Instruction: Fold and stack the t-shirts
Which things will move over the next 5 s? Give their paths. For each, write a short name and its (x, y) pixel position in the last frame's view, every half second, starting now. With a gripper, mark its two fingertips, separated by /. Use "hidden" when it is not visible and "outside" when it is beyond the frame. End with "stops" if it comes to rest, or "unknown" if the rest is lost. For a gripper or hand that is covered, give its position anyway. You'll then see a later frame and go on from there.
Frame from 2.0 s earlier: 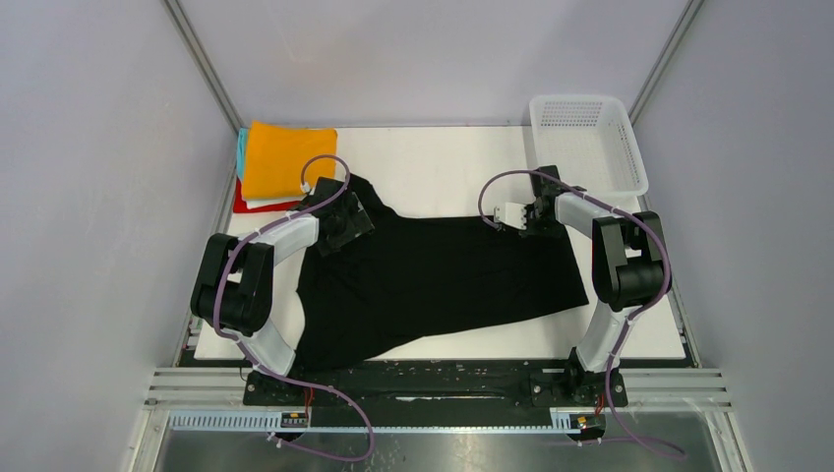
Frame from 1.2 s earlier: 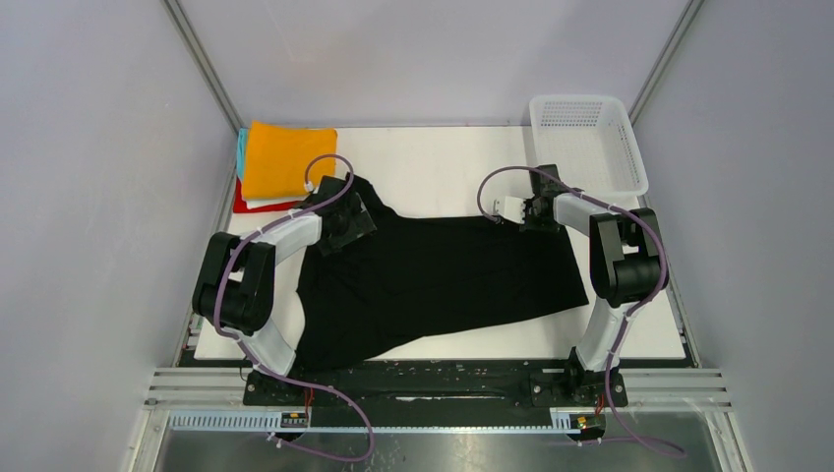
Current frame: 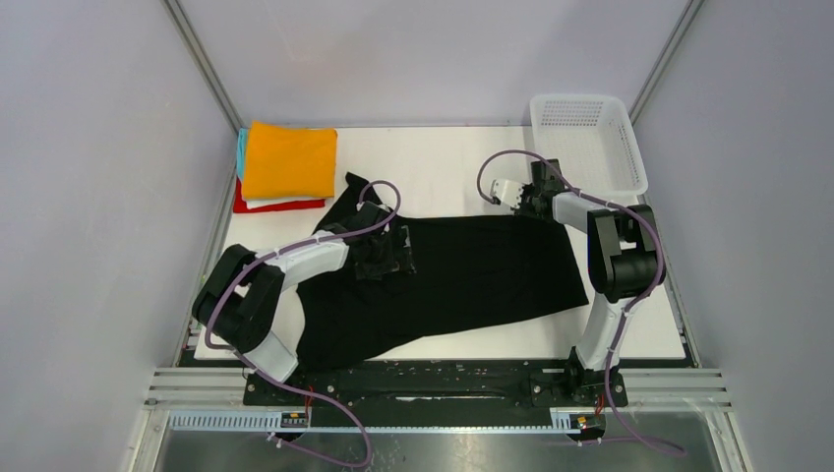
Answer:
black t-shirt: (421, 276) (405, 276) stops
robot's left gripper: (380, 277)/(413, 270) (359, 276)/(392, 264) stops
robot's right gripper: (540, 207)/(541, 203) (538, 239)/(539, 225) (533, 231)/(533, 225) (533, 225)/(533, 224) (533, 225)/(534, 220) (532, 231)/(533, 222) (530, 227)/(532, 216) (528, 222)/(530, 212) (526, 224)/(529, 209) (525, 221)/(529, 206) (527, 215)/(527, 215)

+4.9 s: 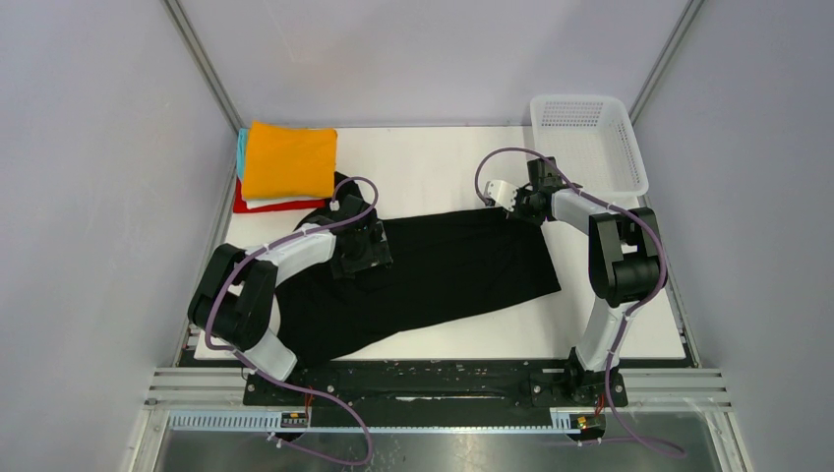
robot's left gripper: (353, 276)/(387, 265) (352, 276)/(386, 266) (350, 276)/(385, 266) (349, 277)/(384, 268) (349, 261)/(384, 251) (342, 228)/(374, 212) (366, 260)/(397, 247) (381, 287)/(412, 276) (368, 275)/(402, 263) (346, 229)/(376, 211) (353, 183)/(379, 169)
robot's right gripper: (527, 215)/(527, 213) (525, 205)/(525, 205) (521, 195)/(521, 195) (517, 193)/(523, 182) (489, 187)/(507, 159) (475, 152)/(508, 145) (466, 267)/(496, 275) (475, 278)/(504, 291) (488, 282)/(519, 294) (483, 264)/(514, 276) (491, 258)/(520, 272)

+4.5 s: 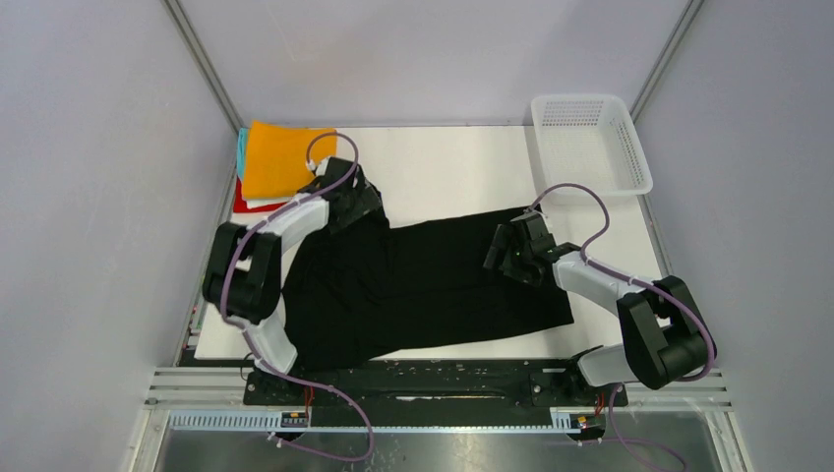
robot's left gripper: (346, 224)/(375, 206) (352, 182)/(378, 169) (354, 187)/(369, 181) (356, 189)/(356, 189) (342, 183)/(343, 183) (336, 195)/(337, 194) (337, 190)/(338, 189) (337, 184)/(338, 184) (342, 163)/(343, 163) (338, 181)/(339, 181) (340, 215)/(341, 214)
robot's right gripper: (485, 263)/(516, 275) (491, 258)/(520, 272) (492, 262)/(522, 275) (498, 250)/(531, 258) (487, 172)/(512, 140) (516, 211)/(523, 183) (523, 219)/(527, 198) (527, 221)/(528, 212) (525, 208)/(525, 207) (523, 211)/(523, 211) (528, 219)/(528, 219)

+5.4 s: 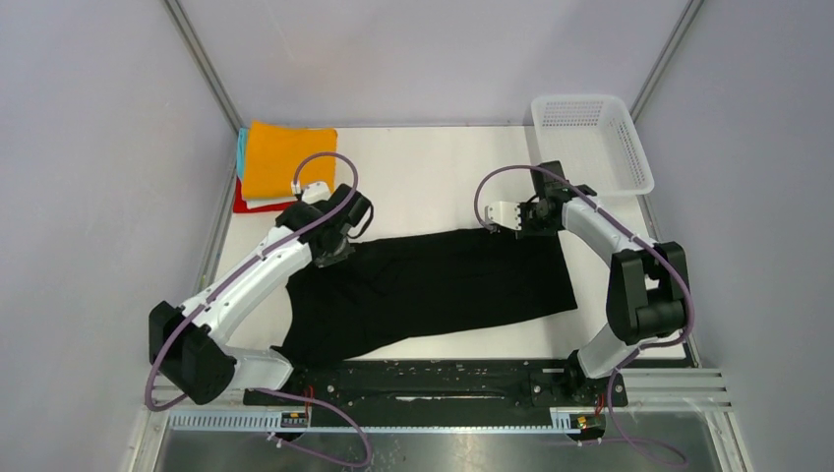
black t-shirt: (416, 289) (416, 296) (416, 298) (416, 299) (423, 290) (443, 264) (451, 237) (442, 233) stops
robot's left gripper: (331, 256)/(332, 256) (325, 286)/(326, 286) (341, 337)/(345, 336) (339, 326)/(378, 309) (337, 307)/(366, 283) (365, 248)/(390, 225) (420, 166)/(437, 143) (431, 149)/(440, 124) (421, 144)/(438, 122) (393, 189)/(421, 177) (372, 305)/(403, 298)
robot's right gripper: (534, 227)/(534, 227) (537, 234)/(537, 233) (546, 256)/(544, 246) (543, 244)/(540, 207) (505, 159)/(540, 141) (488, 243)/(517, 251) (448, 270)/(477, 276) (419, 294)/(447, 293) (450, 271)/(482, 269) (482, 285)/(515, 286) (485, 296)/(515, 298)

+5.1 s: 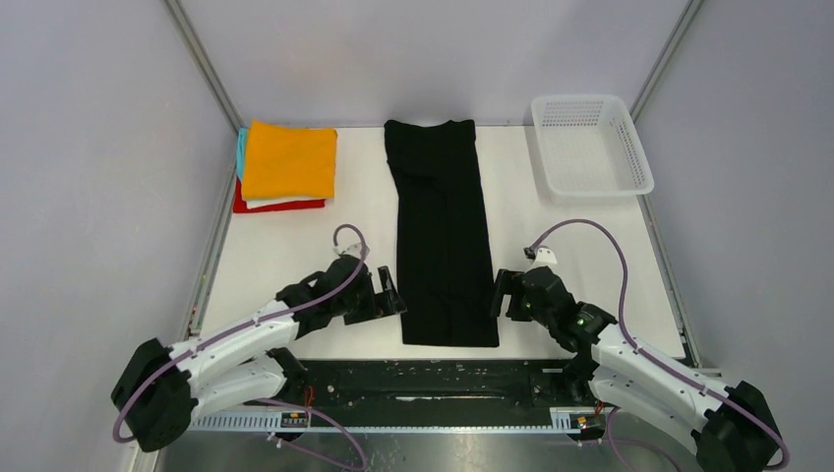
black t-shirt: (442, 232) (442, 232) (442, 232) (442, 232) (441, 235) (440, 236) (437, 214) (437, 202) stops
robot's left gripper: (375, 314)/(405, 307) (397, 328)/(418, 326) (398, 337)/(408, 336) (413, 338)/(414, 338) (399, 350)/(399, 350) (407, 328)/(408, 328) (402, 248)/(402, 247) (400, 210)/(401, 210) (392, 203)/(411, 196) (379, 246)/(408, 234) (391, 266)/(406, 259)
robot's right gripper: (484, 299)/(513, 302) (477, 323)/(498, 326) (475, 331)/(493, 334) (478, 337)/(493, 339) (486, 352)/(487, 353) (482, 338)/(483, 338) (477, 258)/(478, 258) (470, 216)/(471, 216) (457, 195)/(480, 205) (469, 229)/(496, 241) (473, 255)/(499, 268)

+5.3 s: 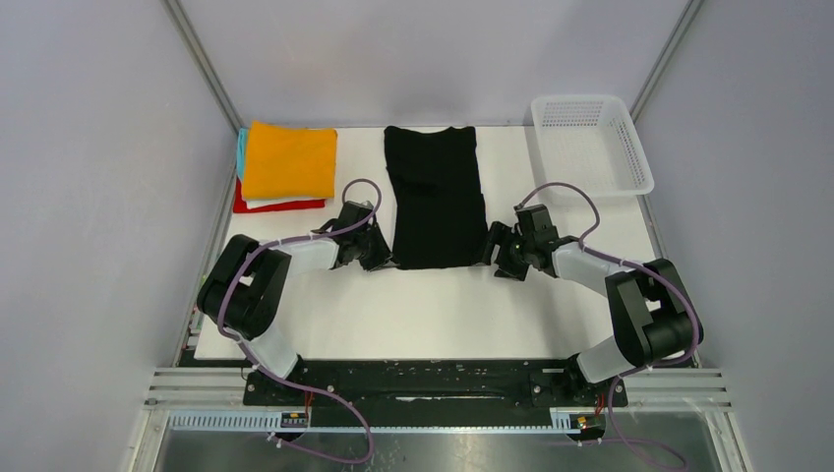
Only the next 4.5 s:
black t-shirt: (437, 198) (437, 197) (437, 197) (435, 232) (438, 262) (438, 256) (436, 238) (438, 226) (441, 219) (442, 218)
robot's left gripper: (397, 264)/(398, 264) (399, 261)/(400, 261) (399, 261)/(400, 261) (388, 290)/(389, 290) (388, 328)/(388, 327) (384, 306)/(385, 306) (372, 249)/(373, 249) (382, 195)/(383, 195) (397, 175)/(397, 175) (379, 186)/(409, 179)
robot's right gripper: (472, 262)/(495, 272) (475, 262)/(493, 269) (477, 252)/(489, 257) (478, 288)/(478, 288) (482, 339)/(482, 339) (473, 316)/(473, 316) (471, 264)/(471, 264) (481, 217)/(481, 217) (482, 197)/(482, 198) (476, 177)/(496, 193)

